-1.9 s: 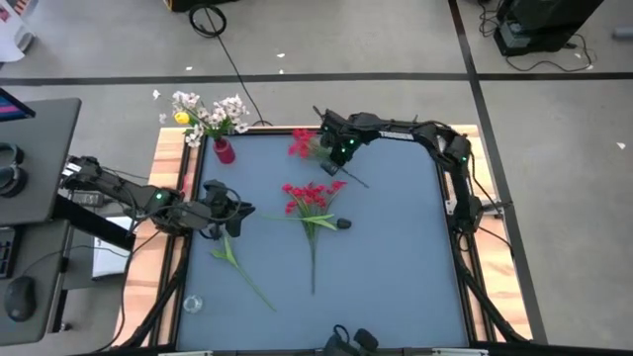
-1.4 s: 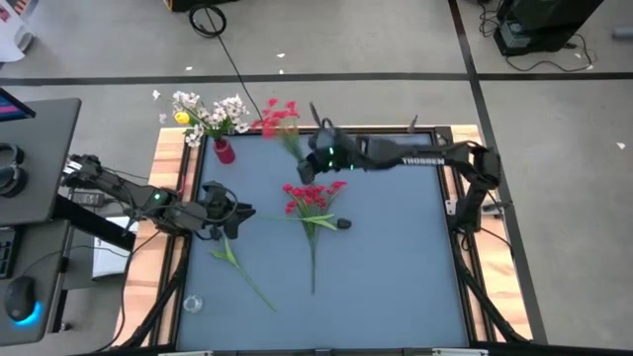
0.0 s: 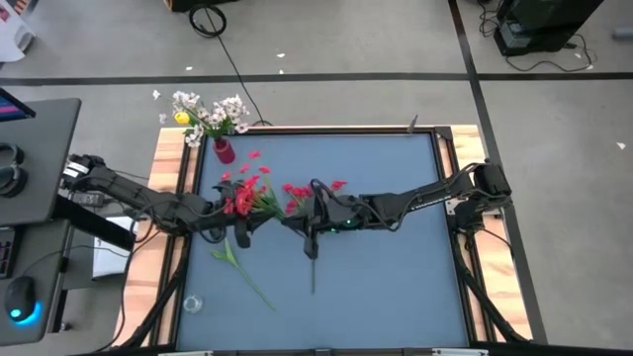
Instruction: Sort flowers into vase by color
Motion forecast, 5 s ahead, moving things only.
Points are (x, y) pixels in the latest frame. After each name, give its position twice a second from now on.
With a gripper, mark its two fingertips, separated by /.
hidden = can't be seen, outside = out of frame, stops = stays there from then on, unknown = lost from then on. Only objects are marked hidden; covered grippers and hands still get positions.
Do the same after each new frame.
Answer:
small red flower bunch: (255, 197) (239, 217) (217, 231) (189, 240) (178, 256) (183, 267) (187, 273) (190, 283) (184, 302) (181, 302) (178, 302)
robot's left gripper: (275, 200)/(277, 211) (267, 236)/(266, 237) (234, 242)/(234, 243) (187, 263)/(187, 264) (177, 281)/(176, 282) (189, 285)/(188, 286) (196, 288)/(193, 292) (197, 290)/(190, 301) (180, 299)/(168, 314) (167, 305)/(151, 320) (184, 260)/(174, 272)
robot's right gripper: (282, 223)/(283, 223) (282, 222)/(285, 215) (286, 224)/(289, 217) (287, 221)/(291, 215) (289, 216)/(293, 210) (289, 215)/(293, 210) (290, 219)/(294, 213) (291, 223)/(295, 217) (292, 226)/(296, 219) (294, 227)/(300, 216) (310, 208)/(319, 201)

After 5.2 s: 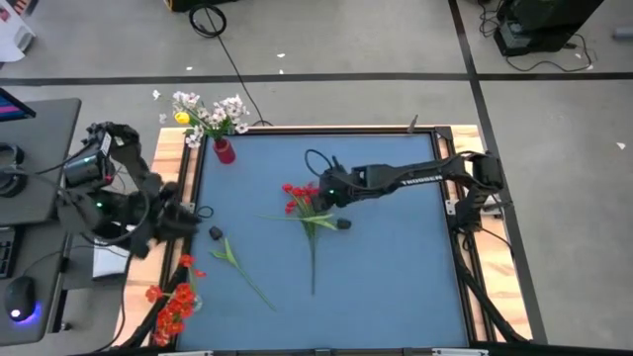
black tulip: (311, 221) (311, 221) (311, 221) (311, 221) (311, 221) (311, 221) (311, 221) (311, 218) (310, 188) (307, 180) (304, 173)
robot's left gripper: (204, 221)/(201, 231) (230, 222)/(232, 230) (257, 217)/(260, 226) (278, 206)/(282, 214) (300, 202)/(302, 211) (302, 213)/(302, 221) (298, 218)/(298, 224) (299, 218)/(299, 218) (295, 197)/(295, 197) (294, 185)/(294, 186) (294, 188)/(294, 188)
robot's right gripper: (319, 202)/(330, 200) (319, 223)/(329, 217) (317, 227)/(327, 223) (333, 212)/(342, 207) (355, 202)/(362, 194) (359, 203)/(365, 194) (358, 209)/(366, 202) (358, 216)/(367, 210) (324, 214)/(332, 210) (302, 177)/(309, 174) (300, 171)/(302, 169)

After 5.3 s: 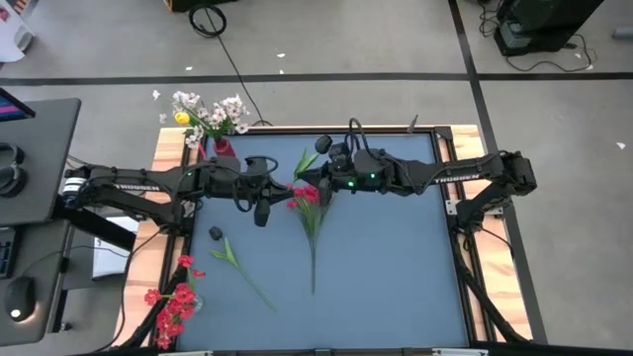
black tulip: (302, 168) (305, 173) (309, 179) (311, 180) (311, 177) (308, 175) (270, 184) (194, 208) (170, 236) (171, 265) (162, 272)
robot's left gripper: (293, 193)/(293, 195) (292, 194)/(292, 201) (308, 197)/(307, 204) (311, 195)/(310, 199) (311, 189)/(311, 196) (311, 186)/(311, 188) (285, 199)/(285, 199) (202, 239)/(202, 239) (164, 255)/(164, 255) (173, 274)/(173, 274) (163, 279)/(163, 279)
robot's right gripper: (299, 173)/(299, 172) (305, 181)/(305, 181) (310, 188)/(310, 188) (313, 188)/(313, 188) (313, 186)/(313, 186) (311, 183)/(311, 183) (316, 163)/(321, 154) (316, 163)/(324, 157) (321, 183)/(329, 179) (327, 196)/(336, 192) (328, 198)/(337, 193)

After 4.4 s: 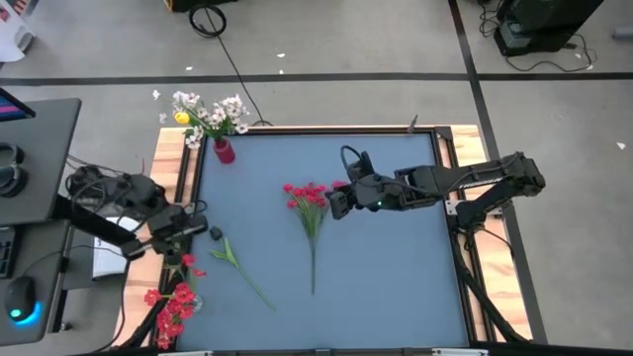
black tulip: (173, 264) (161, 271) (163, 276) (168, 282) (172, 288) (178, 292) (185, 294) stops
robot's left gripper: (179, 271)/(179, 271) (164, 279)/(164, 279) (168, 282)/(168, 282) (166, 287)/(165, 287) (178, 282)/(168, 286) (177, 283)/(159, 289) (183, 265)/(165, 273) (223, 229)/(217, 240) (244, 216)/(245, 225) (254, 211)/(258, 218) (256, 205)/(260, 211)
robot's right gripper: (325, 193)/(334, 189) (328, 198)/(337, 193) (328, 199)/(337, 194) (328, 199)/(337, 194) (327, 201)/(336, 197) (328, 203)/(337, 199) (314, 223)/(324, 220) (308, 238)/(319, 235) (303, 232)/(320, 228) (307, 229)/(321, 227) (309, 218)/(317, 216)

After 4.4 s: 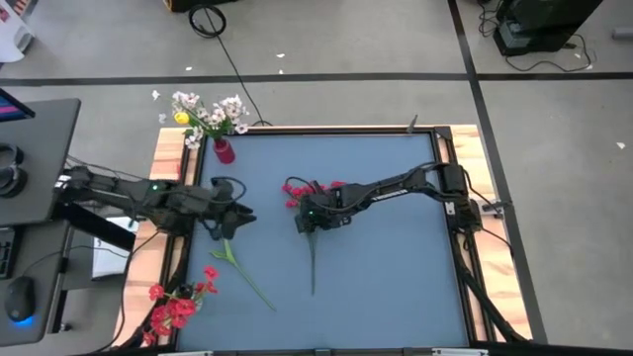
large red flower bunch: (314, 225) (312, 221) (310, 216) (308, 211) (316, 211) (325, 211) (330, 211) (327, 208) (315, 200) (300, 189) (284, 178)
robot's left gripper: (253, 211)/(256, 218) (256, 205)/(261, 211) (255, 206)/(260, 212) (255, 205)/(260, 212) (252, 207)/(257, 214) (252, 208)/(257, 214) (252, 208)/(257, 214) (253, 208)/(258, 214) (265, 204)/(267, 212) (282, 199)/(281, 212) (295, 194)/(294, 206)
robot's right gripper: (307, 231)/(321, 229) (308, 220)/(317, 218) (314, 215)/(314, 214) (313, 215)/(314, 215) (325, 213)/(326, 213) (333, 217)/(340, 213) (329, 226)/(340, 217) (335, 221)/(335, 220) (311, 200)/(311, 200) (290, 187)/(290, 186) (285, 197)/(285, 196)

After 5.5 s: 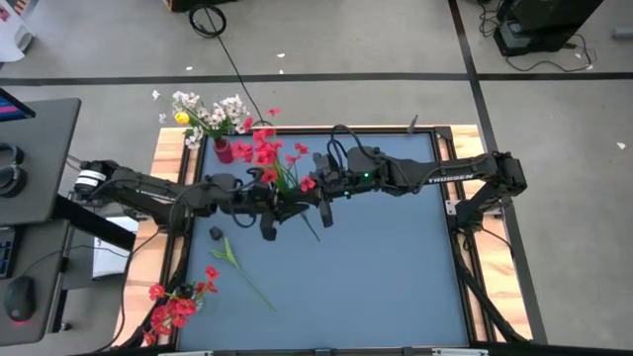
large red flower bunch: (279, 172) (276, 177) (228, 199) (211, 215) (192, 225) (172, 231) (152, 237) (148, 250) (155, 259) (160, 261) (162, 263)
robot's left gripper: (310, 198)/(309, 206) (299, 211)/(299, 212) (259, 223)/(259, 223) (224, 252)/(224, 252) (208, 249)/(208, 250) (180, 270)/(180, 270) (168, 280)/(167, 280) (169, 292)/(168, 292) (175, 297)/(173, 297) (172, 298)/(168, 299) (178, 296)/(161, 301)
robot's right gripper: (285, 195)/(285, 194) (287, 194)/(288, 189) (306, 167)/(309, 162) (314, 184)/(320, 180) (317, 199)/(323, 196) (329, 211)/(336, 209) (329, 211)/(336, 210) (327, 209)/(335, 208) (327, 211)/(334, 210) (326, 214)/(334, 213) (326, 217)/(334, 215)

